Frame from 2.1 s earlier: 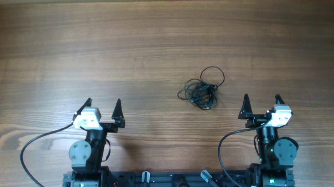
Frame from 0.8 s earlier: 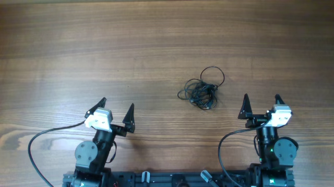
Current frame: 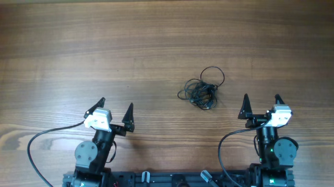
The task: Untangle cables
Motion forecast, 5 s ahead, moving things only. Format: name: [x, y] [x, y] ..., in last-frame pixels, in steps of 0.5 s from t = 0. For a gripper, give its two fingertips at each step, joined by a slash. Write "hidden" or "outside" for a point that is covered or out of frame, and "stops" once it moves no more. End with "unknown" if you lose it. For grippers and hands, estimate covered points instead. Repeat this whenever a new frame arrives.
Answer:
tangled black cables: [203, 91] [203, 91] [203, 91] [203, 91] [203, 91] [199, 89] [189, 83] [173, 87] [168, 89] [167, 89] [162, 90]
robot's left gripper: [104, 98]/[131, 103] [101, 94]/[127, 97] [135, 71]/[158, 74] [192, 87]/[211, 97] [182, 88]/[196, 73] [186, 93]/[190, 80] [182, 78]/[182, 78] [173, 79]/[173, 79] [146, 99]/[150, 98] [131, 90]/[149, 78] [150, 104]/[151, 104]

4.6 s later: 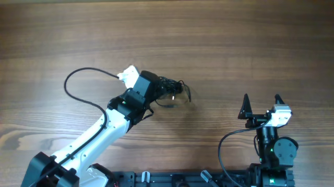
tangled black cables: [167, 89] [161, 91] [156, 91] [155, 89] [157, 88] [162, 84] [166, 78] [173, 75] [186, 88] [193, 87] [192, 85]
robot's left gripper: [138, 94]/[159, 81] [141, 103]/[141, 103] [126, 79]/[131, 78] [116, 90]/[135, 74] [136, 92]/[152, 74] [157, 80]/[172, 65] [170, 74]/[175, 69] [172, 58]/[172, 58] [176, 84]/[177, 62] [164, 53]/[186, 63] [175, 67]/[188, 80]

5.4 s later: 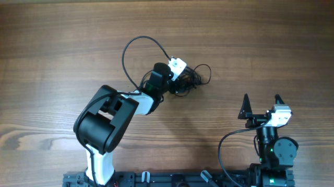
tangled black cables: [188, 80] [172, 56] [183, 85] [185, 91] [184, 91] [181, 90] [178, 87] [183, 87] [194, 91] [195, 92] [197, 94]
robot's left gripper: [178, 70]/[178, 70] [175, 57]/[175, 57] [171, 87]/[194, 80] [156, 90]/[179, 89] [153, 83]/[173, 81] [163, 87]/[165, 87] [165, 73]/[165, 73] [185, 82]/[185, 82] [191, 82]/[191, 82] [191, 82]/[191, 82] [197, 88]/[197, 88]
robot's right gripper: [246, 94]/[275, 95] [246, 94]/[275, 95] [246, 94]/[275, 95] [246, 94]/[275, 95] [246, 94]/[275, 95] [246, 94]/[275, 95] [246, 94]/[275, 95] [238, 96]/[249, 97] [224, 93]/[232, 94] [205, 100]/[209, 103] [196, 93]/[199, 96]

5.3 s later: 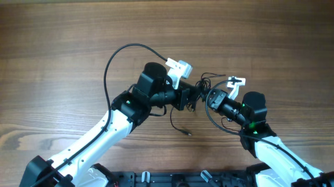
tangled black cables: [198, 95] [196, 90] [194, 86] [168, 84] [199, 82] [201, 81] [198, 81] [197, 81] [197, 81] [186, 89] [193, 106]
robot's left gripper: [199, 90]/[199, 90] [172, 92]/[172, 92] [157, 72]/[157, 72] [149, 71]/[149, 71] [195, 66]/[195, 66] [160, 104]/[177, 95] [172, 72]/[188, 74] [177, 71]/[187, 73] [179, 79]/[180, 79] [182, 69]/[182, 69] [187, 75]/[196, 79]
robot's right gripper: [200, 90]/[201, 91] [215, 83]/[215, 84] [220, 90]/[220, 90] [225, 88]/[226, 92] [221, 85]/[225, 93] [221, 84]/[225, 94] [222, 84]/[227, 96] [222, 85]/[227, 98] [222, 85]/[228, 98] [220, 79]/[224, 83] [201, 90]/[210, 98]

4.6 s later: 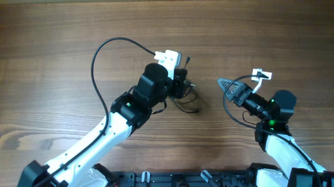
tangled black cables: [183, 90] [195, 110] [196, 111] [197, 111] [196, 110] [195, 109] [190, 100] [183, 85] [187, 85] [189, 87] [189, 91]
robot's left gripper: [186, 71]/[186, 71] [179, 78]/[200, 86] [178, 103]/[197, 96] [187, 107]/[187, 107] [176, 99]/[196, 90] [189, 98]/[197, 95] [177, 70]/[177, 70] [178, 67]/[178, 67] [188, 72]/[188, 72] [182, 70]/[182, 70] [199, 74]/[199, 74]
robot's right gripper: [218, 80]/[223, 83] [204, 90]/[213, 101] [211, 87]/[219, 100] [209, 89]/[218, 102] [204, 92]/[212, 103] [210, 91]/[216, 104] [200, 97]/[205, 107] [189, 97]/[195, 103] [220, 91]/[228, 105] [212, 81]/[219, 88] [196, 91]/[204, 92]

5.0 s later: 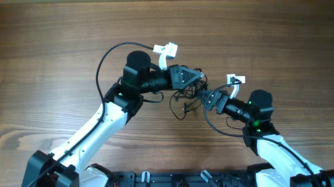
tangled black cables: [189, 91] [208, 88] [179, 92] [182, 95] [188, 88] [194, 82] [213, 89] [201, 99] [197, 87] stops
robot's left gripper: [199, 74]/[199, 74] [197, 75]/[197, 75] [179, 77]/[183, 75] [181, 90]/[183, 89] [194, 81]/[194, 81] [210, 89]/[210, 89] [192, 89]/[192, 89] [177, 91]/[179, 93] [156, 90]/[172, 81] [189, 95]/[203, 77] [197, 98]/[200, 78]
robot's right gripper: [196, 91]/[204, 92] [217, 87]/[226, 101] [212, 83]/[219, 89] [210, 86]/[217, 91] [196, 92]/[204, 93] [184, 95]/[194, 98] [230, 84]/[236, 100] [229, 79]/[233, 93] [222, 82]/[226, 91] [222, 83]/[226, 91] [221, 84]/[226, 93]

